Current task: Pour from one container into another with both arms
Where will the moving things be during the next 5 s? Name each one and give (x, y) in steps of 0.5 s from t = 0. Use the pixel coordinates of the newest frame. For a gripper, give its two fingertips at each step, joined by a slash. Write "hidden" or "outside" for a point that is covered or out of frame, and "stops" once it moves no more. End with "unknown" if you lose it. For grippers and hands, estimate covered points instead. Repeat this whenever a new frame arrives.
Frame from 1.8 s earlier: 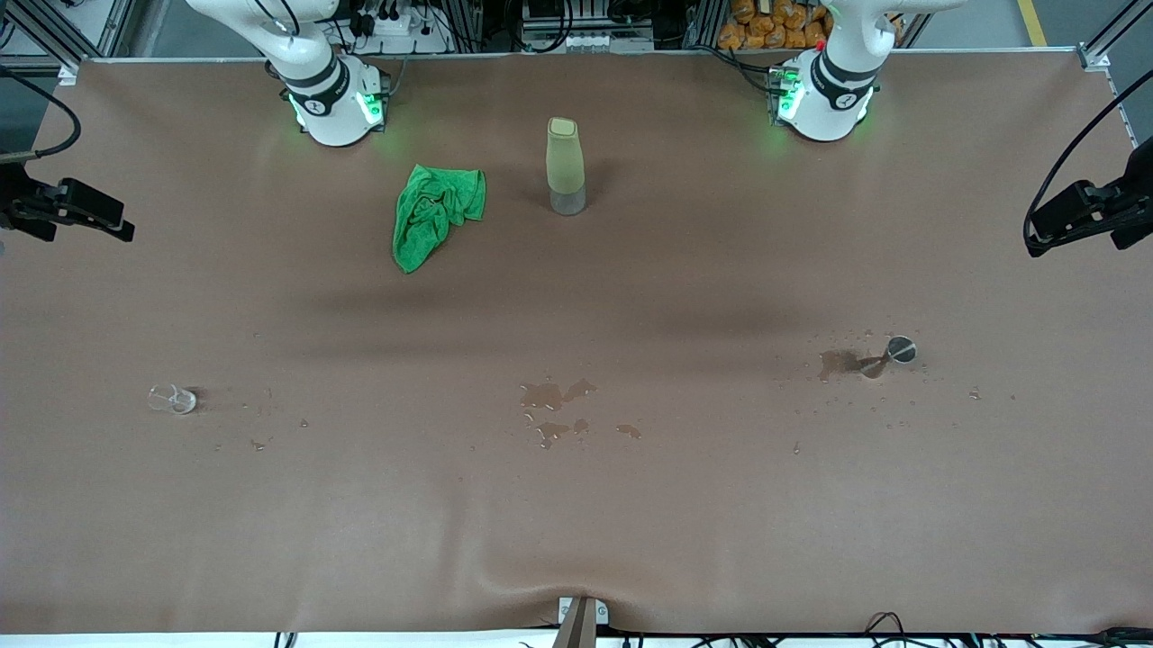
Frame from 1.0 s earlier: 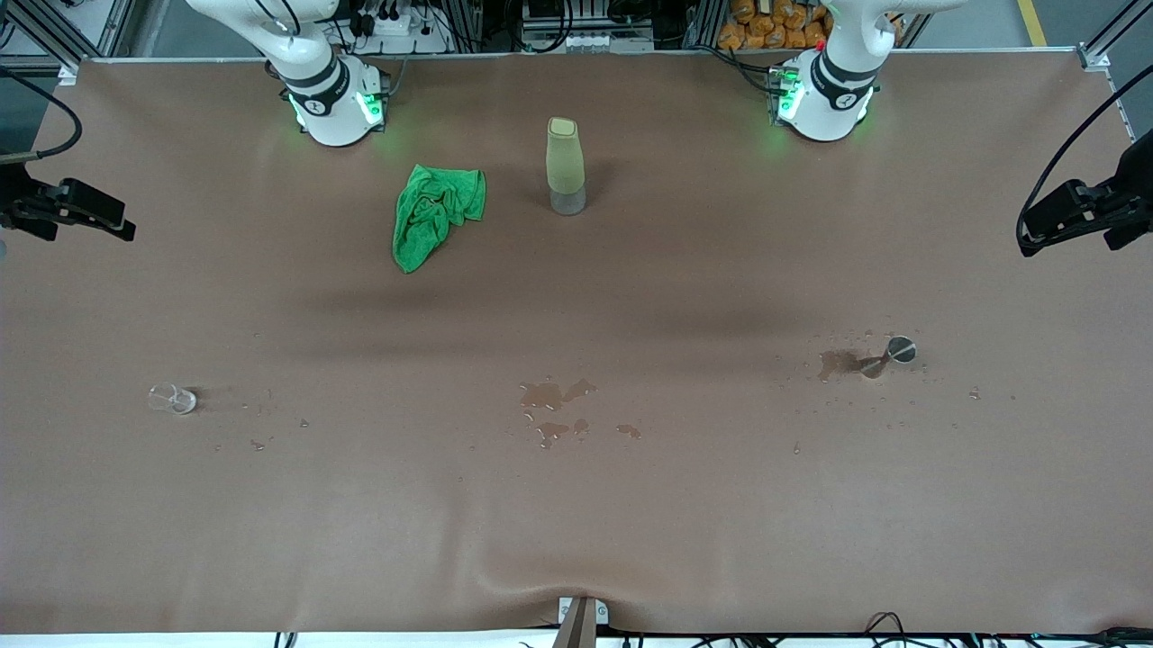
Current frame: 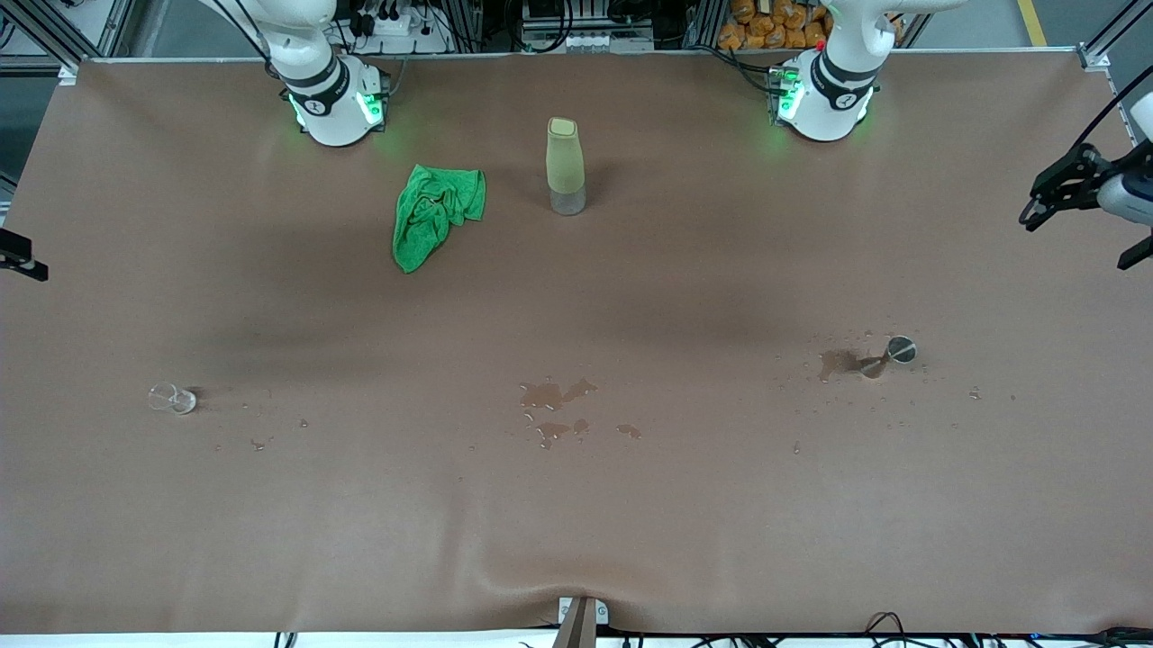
robot's left gripper: (1032, 229)/(1117, 262) (1049, 215)/(1113, 273) (1080, 213)/(1137, 276) (1095, 223)/(1140, 284) (1071, 247)/(1102, 305) (1019, 274)/(1040, 328) (974, 291)/(991, 342) (944, 301)/(960, 348) (927, 312)/(945, 358) (903, 325)/(920, 371) (890, 335)/(907, 381)
robot's right gripper: outside/(44, 275) outside/(20, 278) (12, 348)/(47, 298) (46, 381)/(79, 333) (57, 396)/(96, 352) (111, 406)/(145, 364) (133, 412)/(168, 372) (148, 420)/(182, 379) (163, 430)/(196, 389) (181, 431)/(204, 402) (192, 422)/(198, 415)

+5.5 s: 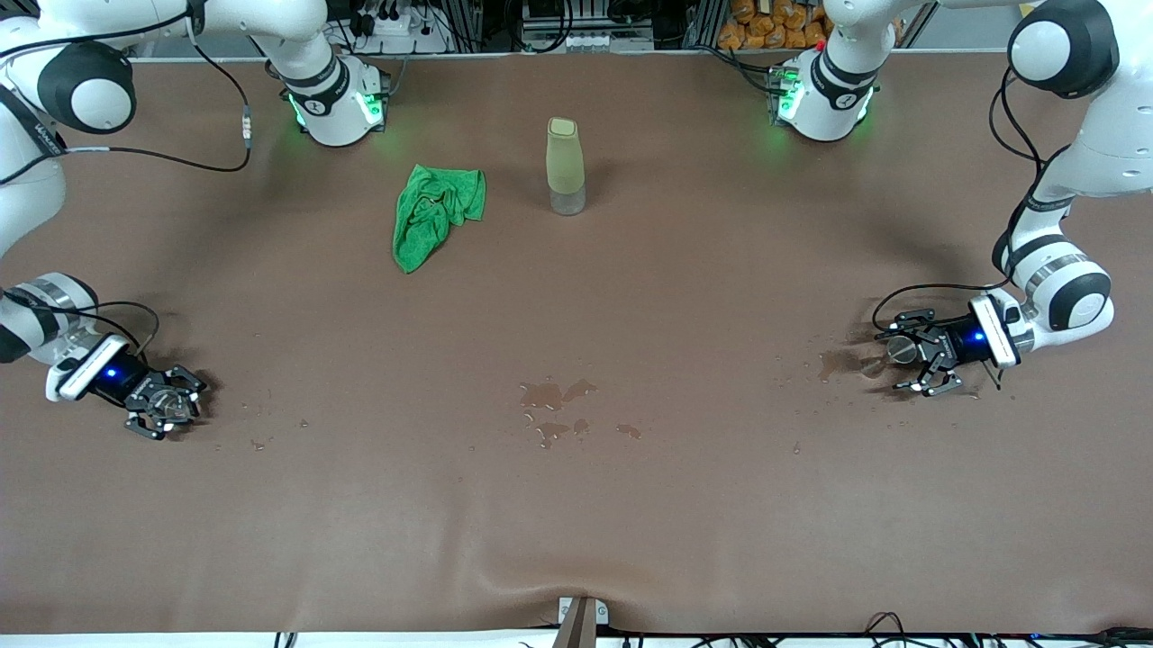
small clear glass beaker: (177, 403) (248, 440) (325, 461) (362, 457) (380, 447) (407, 434) (445, 420) (479, 422) (504, 427) (528, 419) (571, 394)
steel hourglass jigger: (888, 356) (888, 357) (888, 360) (890, 366) (894, 373) (883, 370) (838, 369) (771, 371) (704, 371) (661, 373) (647, 382)
robot's left gripper: (877, 341)/(895, 386) (875, 349)/(887, 381) (873, 359)/(880, 376) (868, 365)/(872, 376) (862, 375)/(866, 386) (872, 367)/(875, 380) (821, 366)/(824, 379) (750, 368)/(753, 382) (683, 371)/(686, 384) (634, 373)/(638, 385) (630, 383)/(635, 394)
robot's right gripper: (195, 427)/(201, 421) (272, 460)/(276, 452) (378, 479)/(381, 470) (383, 476)/(386, 467) (411, 464)/(412, 454) (446, 438)/(447, 428) (478, 426)/(478, 417) (536, 419)/(536, 409) (545, 433)/(546, 424) (572, 426)/(573, 417) (615, 400)/(616, 391)

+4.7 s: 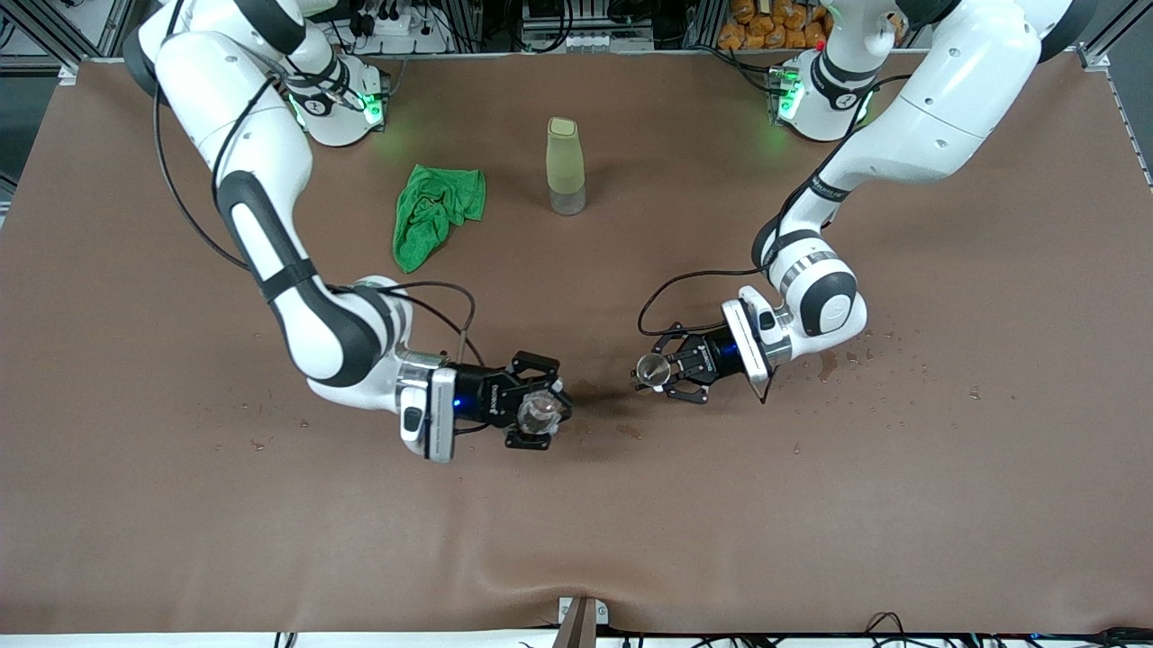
small clear glass beaker: (541, 412) (594, 381) (625, 357) (645, 345) (647, 348) (646, 356) (646, 362) (647, 365) stops
steel hourglass jigger: (650, 374) (645, 388) (643, 400) (636, 407) stops
robot's left gripper: (632, 376)/(636, 388) (628, 390)/(633, 402) (627, 406)/(632, 417) (618, 412)/(623, 423) stops
robot's right gripper: (585, 416)/(587, 406) (639, 383)/(641, 374) (672, 357)/(673, 348) (690, 342)/(692, 333) (698, 342)/(700, 334) (692, 354)/(694, 347) (696, 352)/(698, 347) (700, 350)/(702, 345) (699, 356)/(701, 352) stops

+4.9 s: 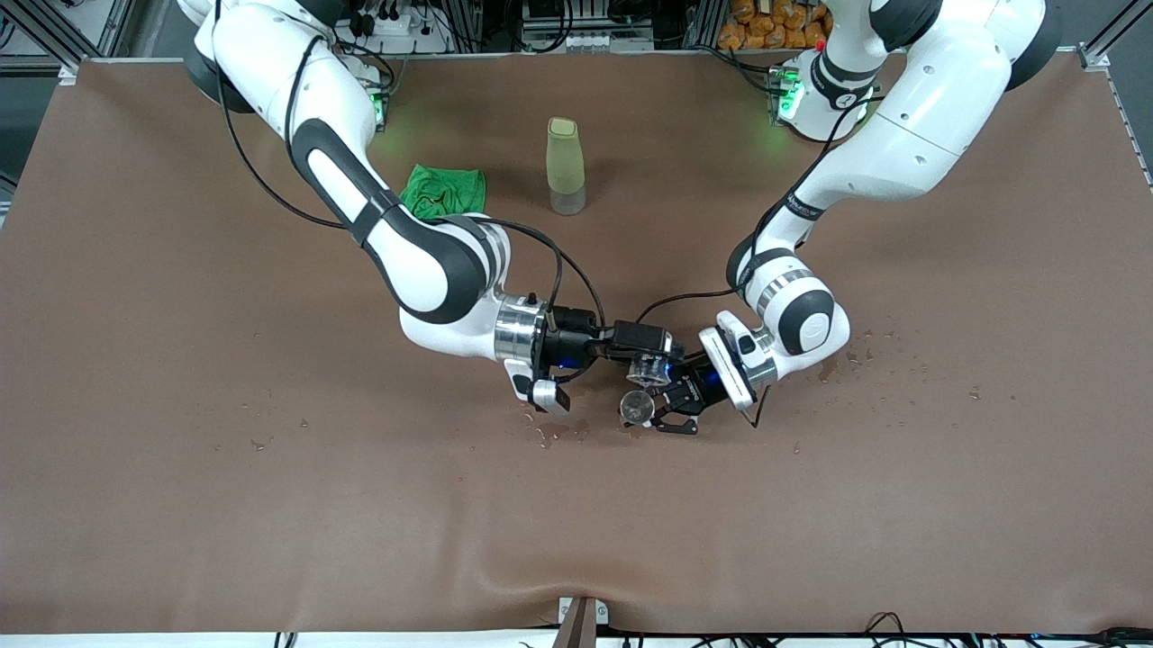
small clear glass beaker: (649, 371) (646, 373) (643, 378) (636, 383) (614, 399) (561, 438) (409, 505) (229, 491) (205, 441) (199, 419) (195, 412)
steel hourglass jigger: (636, 410) (636, 410) (636, 410) (634, 410) (637, 413) (652, 422) (697, 426) (766, 403) (819, 380) (847, 368) (860, 363)
robot's left gripper: (619, 414)/(624, 426) (619, 414)/(624, 426) (619, 414)/(624, 426) (618, 415)/(624, 426) (616, 414)/(622, 425) (628, 422)/(634, 433) (679, 431)/(685, 442) (750, 409)/(754, 420) (804, 383)/(808, 394) (838, 369)/(842, 380) (846, 363)/(850, 374)
robot's right gripper: (701, 357)/(702, 355) (700, 362)/(701, 360) (700, 362)/(700, 361) (698, 366)/(698, 364) (680, 382)/(680, 379) (626, 427)/(628, 421) (460, 520)/(463, 512) (255, 524)/(259, 515) (230, 459)/(235, 451) (222, 430)/(228, 421) (178, 452)/(204, 410)

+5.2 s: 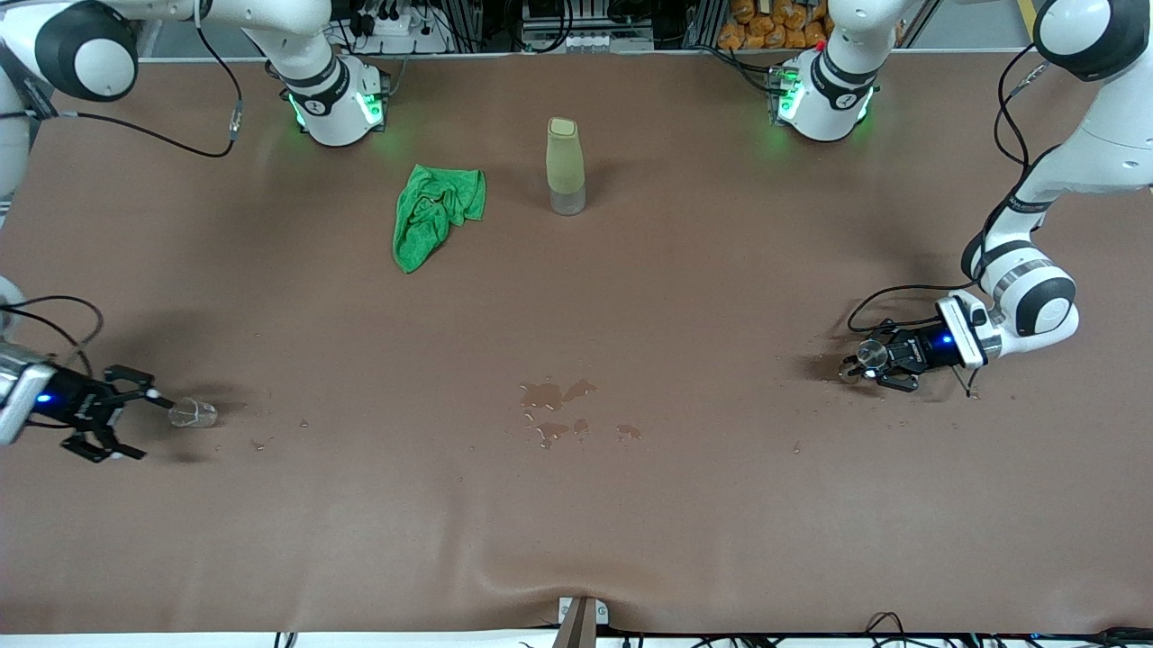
robot's left gripper: (846, 363)/(850, 374) (847, 362)/(852, 375) (843, 351)/(855, 382) (865, 343)/(884, 388) (909, 334)/(926, 380) (966, 321)/(980, 364) (1029, 304)/(1050, 337) (1043, 294)/(1076, 314) (1023, 285)/(1072, 295) (995, 270)/(1054, 274) (979, 243)/(1043, 246)
robot's right gripper: (146, 456)/(173, 409) (90, 451)/(119, 406) (42, 366)/(87, 337) (53, 298)/(115, 289) (39, 221)/(111, 226) (48, 220)/(121, 223) (42, 226)/(115, 230) (37, 232)/(109, 237) (26, 231)/(98, 236) (26, 228)/(98, 230) (19, 226)/(92, 227)

